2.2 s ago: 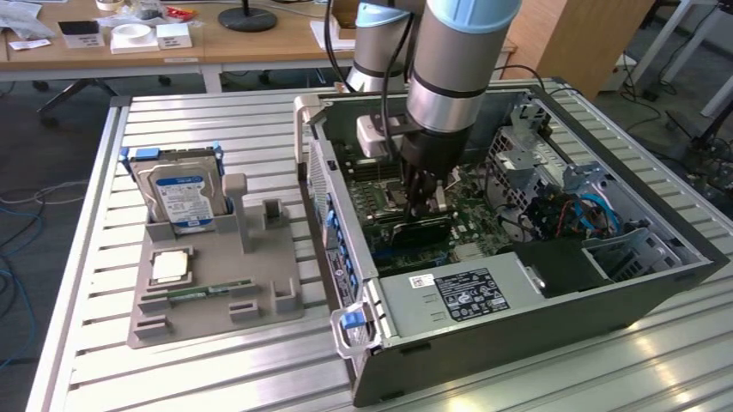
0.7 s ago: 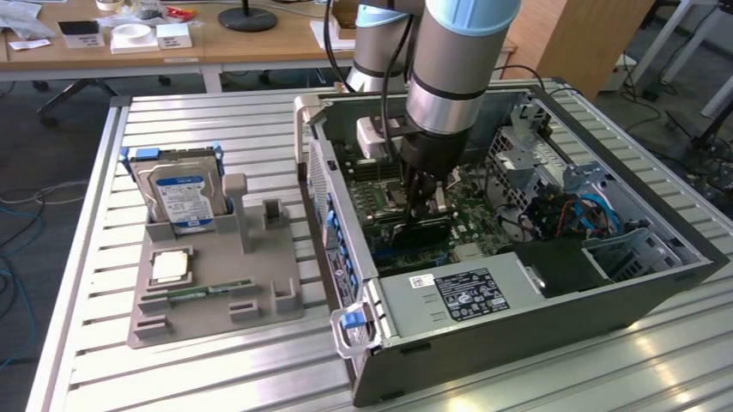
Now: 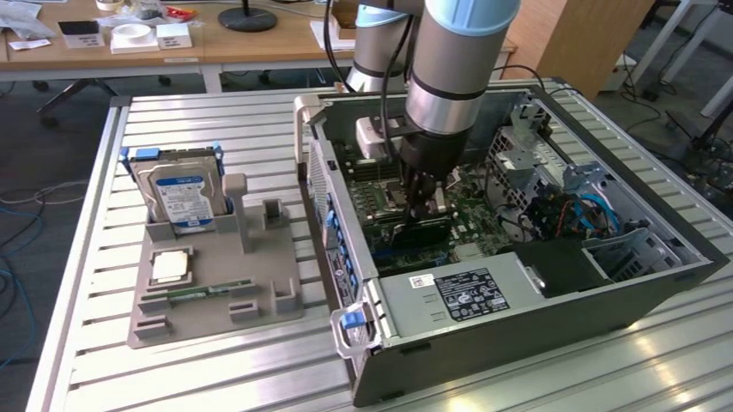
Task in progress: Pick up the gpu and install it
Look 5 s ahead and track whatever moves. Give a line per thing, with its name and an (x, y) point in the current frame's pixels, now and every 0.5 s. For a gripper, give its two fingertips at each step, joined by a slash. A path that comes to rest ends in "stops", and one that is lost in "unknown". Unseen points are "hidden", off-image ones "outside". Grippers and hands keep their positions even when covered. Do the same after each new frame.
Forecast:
gripper: (410, 221)/(411, 222) (410, 221)/(410, 222) (410, 222)/(410, 222) (410, 222)/(410, 222) (410, 222)/(410, 222) (410, 221)/(410, 222) (411, 218)/(411, 219) (412, 214)/(412, 214) (414, 208)/(414, 208) (415, 202)/(415, 202) (417, 196)/(417, 197)

